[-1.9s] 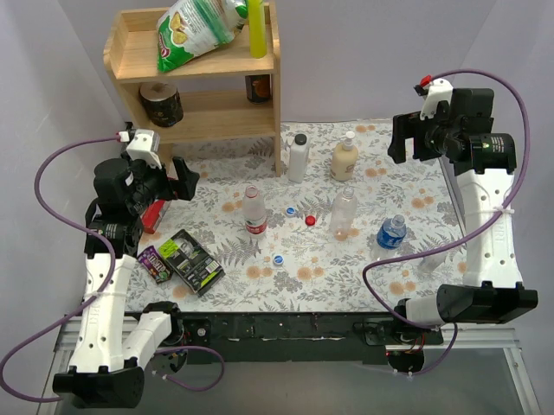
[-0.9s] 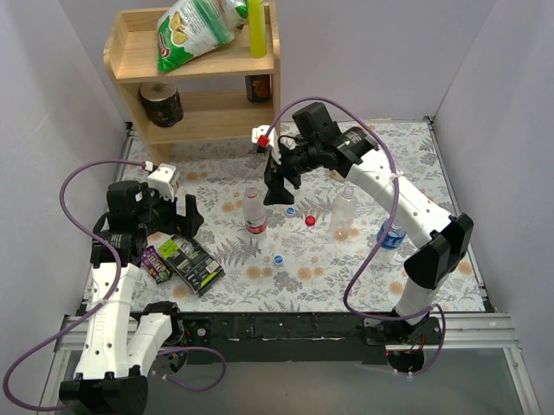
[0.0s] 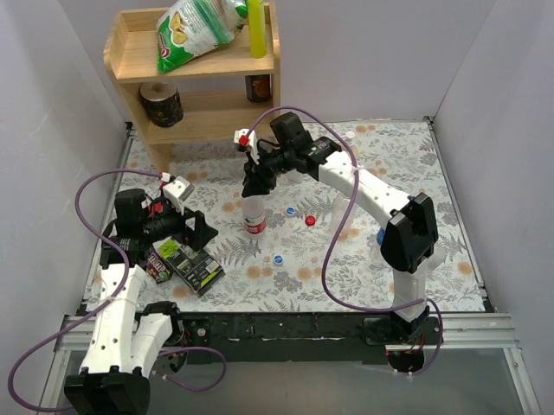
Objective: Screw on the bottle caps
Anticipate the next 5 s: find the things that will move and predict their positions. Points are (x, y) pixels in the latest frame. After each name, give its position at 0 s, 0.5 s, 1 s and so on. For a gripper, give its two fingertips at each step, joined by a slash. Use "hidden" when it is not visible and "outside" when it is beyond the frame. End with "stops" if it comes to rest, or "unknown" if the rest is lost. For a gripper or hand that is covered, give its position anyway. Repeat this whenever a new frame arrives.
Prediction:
clear bottle with red label: (254, 212) (243, 196) (239, 193) (240, 191) (241, 191) (233, 199) (210, 193) (199, 187) (195, 184) (195, 184) (198, 187)
robot's left gripper: (195, 213)/(218, 230) (220, 203)/(235, 227) (232, 197)/(245, 220) (242, 197)/(251, 221) (247, 206)/(251, 218) (240, 216)/(244, 223) (218, 207)/(225, 212) (211, 205)/(219, 209) (207, 203)/(214, 206) stops
robot's right gripper: (242, 193)/(243, 185) (239, 169)/(240, 162) (236, 166)/(235, 159) (236, 167)/(235, 159) (237, 171)/(237, 160) (292, 165)/(296, 145) (303, 218)/(299, 202) (309, 223)/(306, 210) (311, 225)/(308, 215) (312, 228)/(309, 219) (312, 228)/(309, 220)

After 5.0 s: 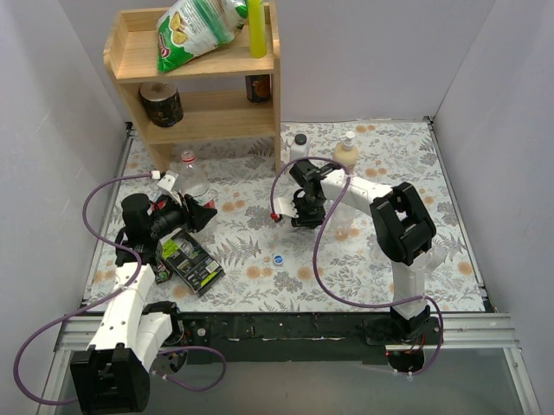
clear bottle with red label: (198, 188) (234, 222) (250, 240) (252, 245) (252, 247) (252, 247) (251, 246) (251, 246) (251, 245) (244, 244) (241, 244)
robot's left gripper: (209, 205)/(216, 209) (245, 240)/(248, 249) (254, 249)/(255, 259) (255, 256)/(257, 265) (256, 256)/(257, 266) (255, 254)/(256, 264) (255, 252)/(257, 262) (255, 251)/(256, 261) (254, 247)/(256, 257) (246, 243)/(250, 251) (244, 246)/(248, 255)
robot's right gripper: (311, 228)/(309, 220) (281, 200)/(277, 190) (277, 235)/(271, 225) (276, 231)/(270, 221) (275, 230)/(268, 220) (274, 235)/(266, 225) (276, 237)/(268, 228) (274, 234)/(267, 225) (274, 236)/(267, 226) (262, 224)/(262, 216) (262, 226)/(265, 220)

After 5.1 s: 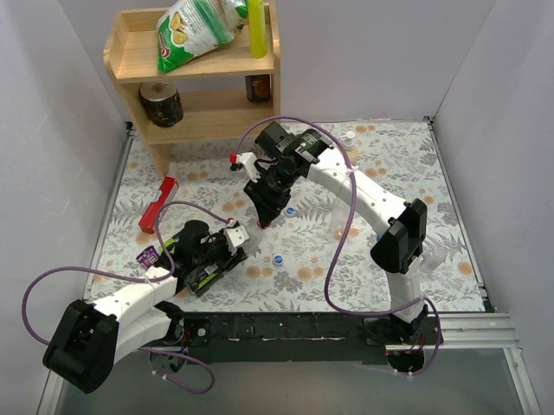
clear bottle with red label: (241, 244) (247, 245) (250, 251) (252, 251) (252, 250) (250, 249) (246, 235) (245, 233) (253, 243) stops
red bottle cap: (264, 223) (267, 225) (270, 235) hidden hidden hidden (261, 219) (258, 209) hidden hidden hidden
robot's left gripper: (244, 247)/(248, 255) (251, 249)/(254, 258) (253, 255)/(254, 265) (253, 253)/(254, 264) (253, 254)/(254, 264) (254, 253)/(255, 264) (243, 235)/(248, 244) (247, 239)/(251, 248) (254, 248)/(255, 258) stops
robot's right gripper: (261, 225)/(265, 219) (257, 223)/(265, 202) (290, 244)/(278, 216) (282, 246)/(267, 228) (283, 247)/(270, 234) (277, 244)/(271, 236) (260, 216)/(261, 208) (271, 217)/(272, 201) (281, 245)/(271, 225) (273, 238)/(265, 225) (269, 235)/(264, 225)

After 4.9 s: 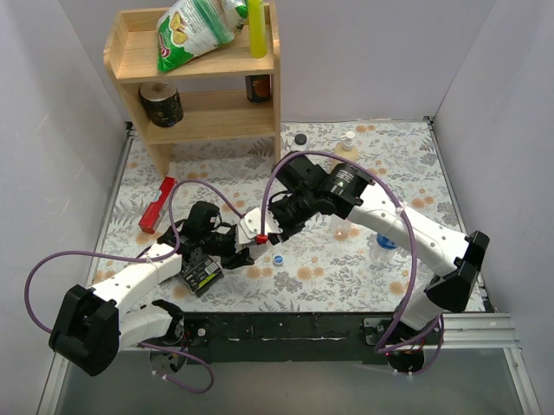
clear bottle with red label: (253, 246) (255, 236) (256, 228) (256, 223) (257, 220) (257, 216) (254, 211) (256, 212) (257, 210) (258, 201) (287, 177)
red bottle cap: hidden (270, 214) (267, 205) (264, 196) (263, 192) (262, 188) (258, 182) (259, 181) (259, 179) (260, 170) (289, 148)
robot's left gripper: (254, 252)/(255, 262) (251, 245)/(254, 253) (260, 243)/(263, 251) (263, 237)/(266, 245) (263, 236)/(266, 244) (262, 235)/(265, 242) (258, 225)/(263, 232) (261, 229)/(265, 236) (264, 230)/(267, 237) (256, 216)/(264, 225) (231, 223)/(250, 243)
robot's right gripper: (271, 237)/(265, 227) (257, 220)/(257, 215) (270, 206)/(270, 191) (262, 200)/(261, 185) (260, 193)/(260, 184) (261, 188)/(261, 187) (255, 186)/(261, 177) (260, 186)/(262, 178) (258, 184)/(259, 179) (253, 179)/(256, 173) (289, 146)/(293, 139)

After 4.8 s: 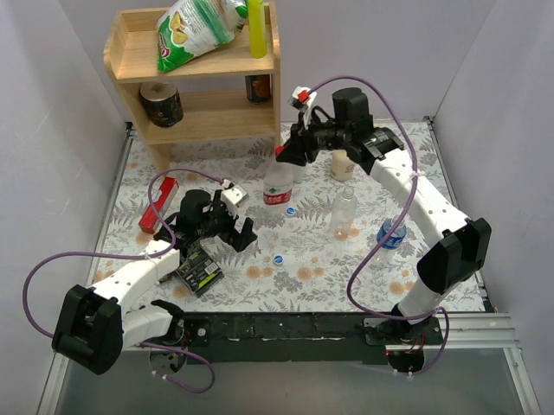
clear bottle with red label: (278, 179) (306, 171) (321, 173) (319, 173) (321, 169) stops
red bottle cap: (280, 151) (308, 142) (324, 143) stops
robot's left gripper: (238, 216)/(257, 236) (221, 221)/(240, 240) (224, 223)/(242, 241) (227, 222)/(244, 240) (228, 221)/(246, 239) (229, 221)/(246, 239) (229, 222)/(246, 240) (229, 222)/(246, 240) (233, 220)/(250, 237) (231, 224)/(247, 242) (244, 211)/(257, 234)
robot's right gripper: (276, 157)/(280, 151) (298, 137)/(303, 130) (321, 149)/(326, 143) (320, 149)/(324, 143) (320, 149)/(325, 143) (319, 152)/(326, 142) (318, 152)/(326, 141) (316, 149)/(328, 134) (332, 149)/(347, 129) (336, 204)/(348, 186) (337, 191)/(340, 185)

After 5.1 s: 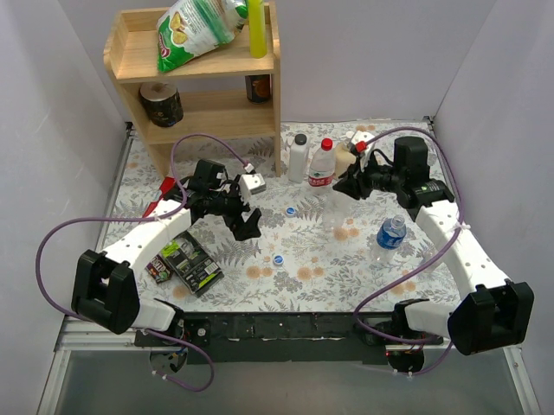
clear unlabelled bottle: (337, 207) (306, 200) (292, 185) (292, 183) (276, 188) (230, 197) (192, 193) (194, 194) (193, 193) (202, 200) (250, 229)
blue and white bottle cap: (278, 259) (278, 259) (278, 259) (278, 259) (278, 259) (278, 259) (278, 259) hidden hidden hidden (282, 190)
robot's left gripper: (249, 210)/(260, 234) (258, 193)/(272, 217) (274, 189)/(286, 212) (288, 200)/(293, 214) (277, 213)/(283, 226) (220, 209)/(232, 218) (199, 212)/(212, 220) (203, 215)/(216, 222) (203, 214)/(215, 221) (209, 219)/(220, 228) (250, 247)/(254, 261)
robot's right gripper: (333, 185)/(337, 179) (309, 169)/(312, 164) (298, 155)/(300, 151) (296, 155)/(298, 150) (299, 161)/(304, 146) (296, 248)/(294, 232) (281, 264)/(273, 250) (283, 268)/(274, 255) (281, 266)/(273, 255) (281, 265)/(276, 258) (282, 199)/(280, 188)

